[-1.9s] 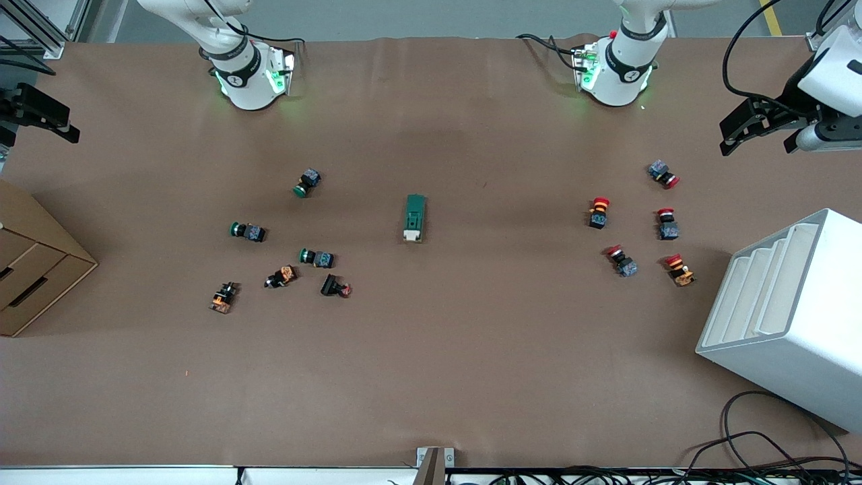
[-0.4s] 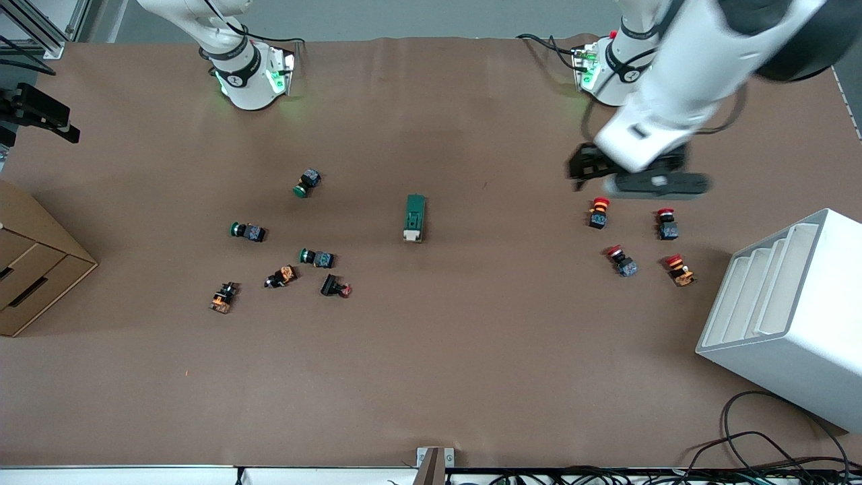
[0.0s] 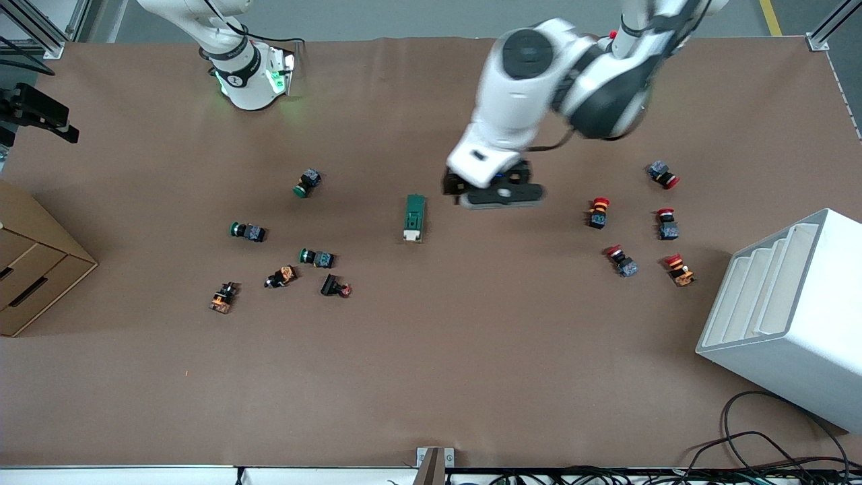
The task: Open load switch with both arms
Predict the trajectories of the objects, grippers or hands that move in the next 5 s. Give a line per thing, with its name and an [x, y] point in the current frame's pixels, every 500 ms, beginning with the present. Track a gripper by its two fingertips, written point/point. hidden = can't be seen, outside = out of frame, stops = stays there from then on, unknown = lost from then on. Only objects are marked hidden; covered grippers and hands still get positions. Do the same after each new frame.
robot's left gripper: [458, 201]/[503, 198] [400, 192]/[437, 184] [394, 195]/[427, 187] [404, 197]/[436, 195] [407, 201]/[439, 203] [407, 207]/[438, 207] [405, 208]/[437, 207] [398, 201]/[430, 201] stops
robot's right gripper: [15, 141]/[75, 138] [10, 150]/[69, 149] [25, 179]/[82, 178] [41, 187]/[96, 185] [123, 189]/[171, 206] [214, 209]/[248, 241] [336, 222]/[349, 260] [387, 221]/[391, 258] [403, 216]/[407, 251] [408, 202]/[413, 235] [408, 190]/[413, 224]

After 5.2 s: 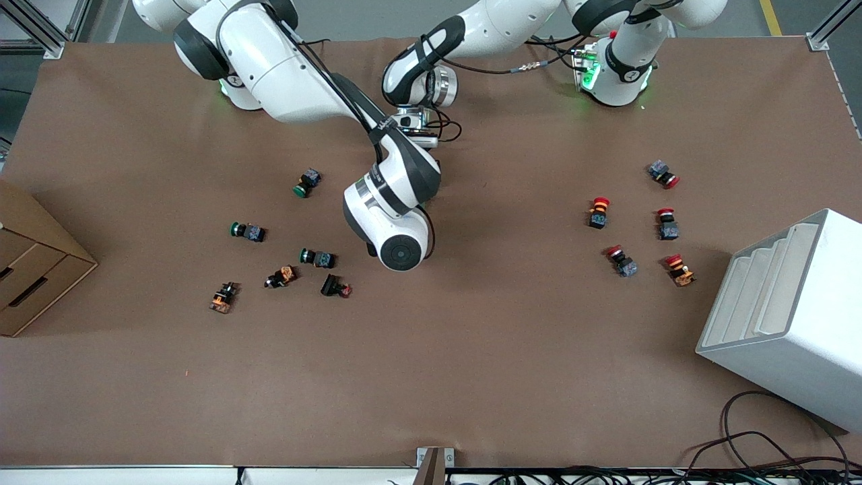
robot's left gripper: [395, 198]/[427, 200] [395, 198]/[427, 200] [395, 198]/[427, 200] [395, 198]/[427, 200] [395, 198]/[427, 200] [395, 198]/[427, 200] [395, 200]/[427, 201] [390, 205]/[423, 203] [388, 218]/[422, 210] [399, 233]/[435, 219] [434, 257]/[471, 238]
robot's right gripper: [408, 188]/[414, 221] [406, 179]/[413, 212] [408, 172]/[415, 205] [406, 167]/[413, 200] [402, 179]/[412, 212] [318, 236]/[349, 263] [186, 275]/[231, 284] [55, 252]/[107, 252] [36, 228]/[91, 228] [46, 208]/[100, 206] [59, 176]/[114, 173]

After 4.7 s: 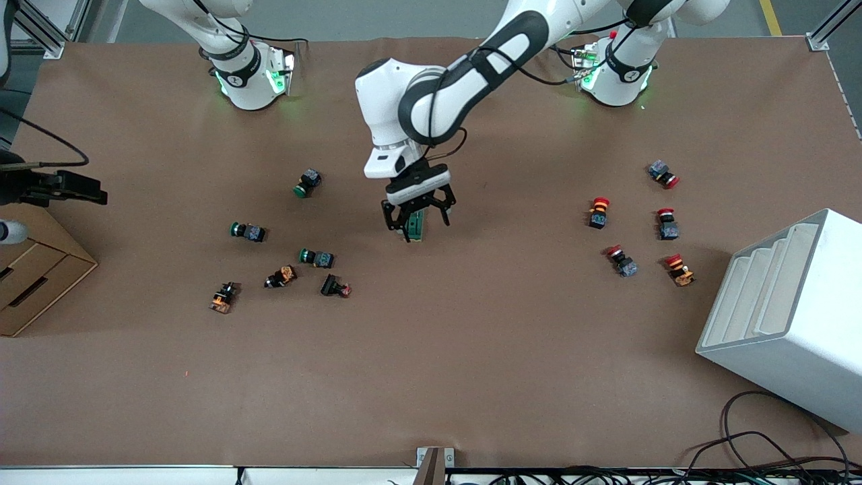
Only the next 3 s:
robot's left gripper: [409, 241]/[445, 225] [450, 266]/[488, 246] [525, 291]/[569, 272] [650, 267]/[704, 257] [751, 187]/[811, 186] [745, 147]/[806, 146] [732, 141]/[793, 142]
robot's right gripper: [50, 201]/[104, 198] [55, 165]/[111, 162] [31, 138]/[91, 136] stops

